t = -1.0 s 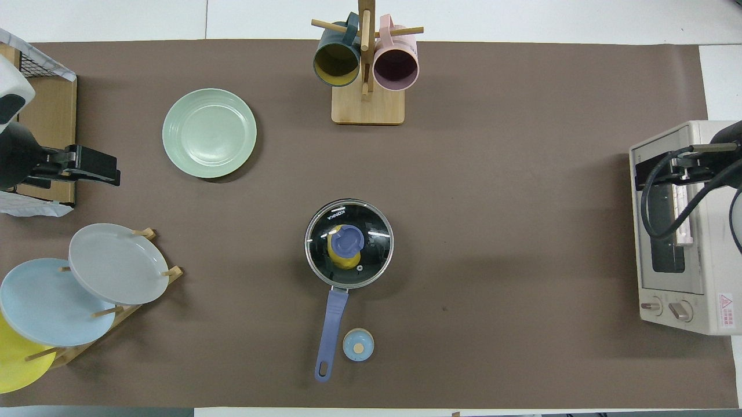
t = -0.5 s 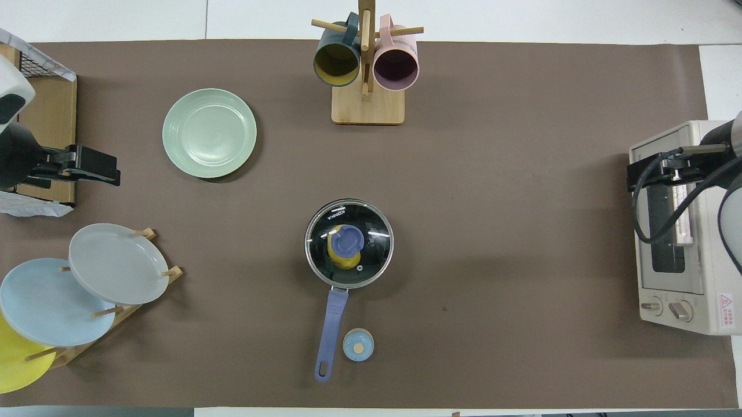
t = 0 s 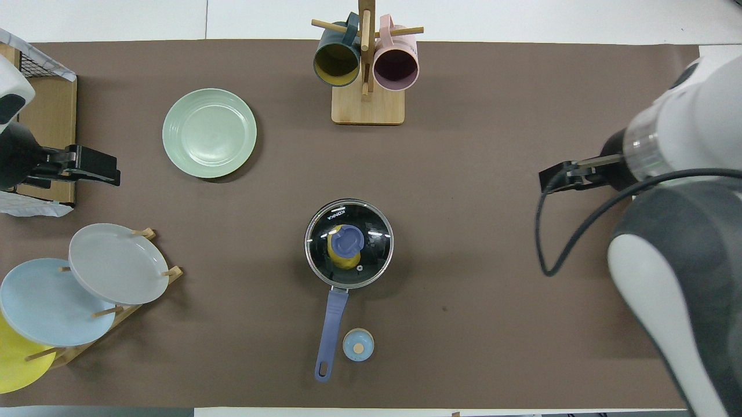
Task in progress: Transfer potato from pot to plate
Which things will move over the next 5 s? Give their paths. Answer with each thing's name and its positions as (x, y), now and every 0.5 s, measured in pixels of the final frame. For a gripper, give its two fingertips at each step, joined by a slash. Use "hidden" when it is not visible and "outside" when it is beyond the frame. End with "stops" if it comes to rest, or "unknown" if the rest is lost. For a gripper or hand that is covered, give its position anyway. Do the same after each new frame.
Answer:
glass lid with blue knob: (349, 242) (349, 242) (349, 242) (349, 242) (349, 242) (351, 241) (390, 223) (455, 192) (491, 184) (534, 197) (534, 204)
robot's left gripper: (112, 177)/(47, 180) (112, 177)/(47, 180) (117, 177)/(52, 180) (117, 177)/(53, 180) (119, 178)/(55, 181) (122, 180)/(59, 183) (124, 181)/(61, 184) (271, 207)/(216, 213) (358, 238)/(312, 245) (372, 244)/(329, 251) (366, 242)/(325, 249)
robot's right gripper: (610, 178)/(549, 187) (424, 200)/(369, 204) (377, 232)/(328, 236) (374, 241)/(326, 247) (372, 245)/(328, 253) (366, 244)/(335, 250) (387, 222)/(354, 227) (474, 177)/(442, 187) (540, 171)/(512, 182) (557, 195)/(529, 204) (566, 197)/(530, 208)

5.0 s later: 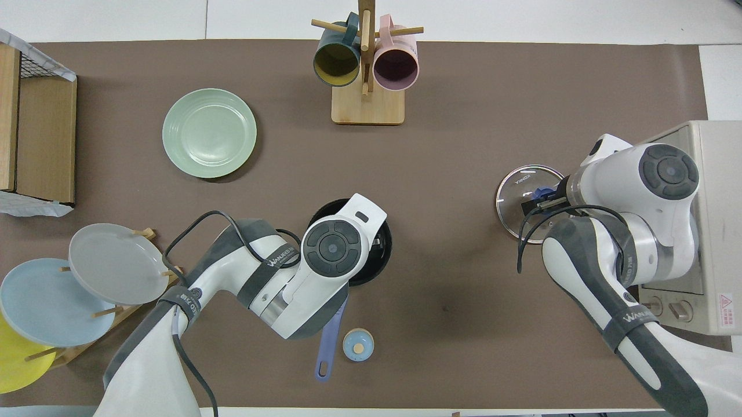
yellow potato: hidden hidden hidden hidden hidden (272, 182) (207, 134) (202, 137) (206, 142) stops
robot's left gripper: (366, 242)/(325, 249) (365, 238)/(325, 246) (364, 236)/(328, 243) (361, 231)/(335, 236) (352, 222)/(324, 228) (260, 145)/(225, 152) (209, 109)/(181, 109) (217, 130)/(191, 130) (204, 116)/(160, 114) (91, 138)/(26, 139) (103, 194)/(40, 195)
robot's right gripper: (567, 197)/(530, 208) (624, 178)/(574, 190) (658, 196)/(602, 206) (666, 189)/(609, 199) (682, 186)/(621, 191) (713, 173)/(649, 175) (717, 171)/(652, 174) (713, 171)/(648, 174) (707, 173)/(642, 176) stops

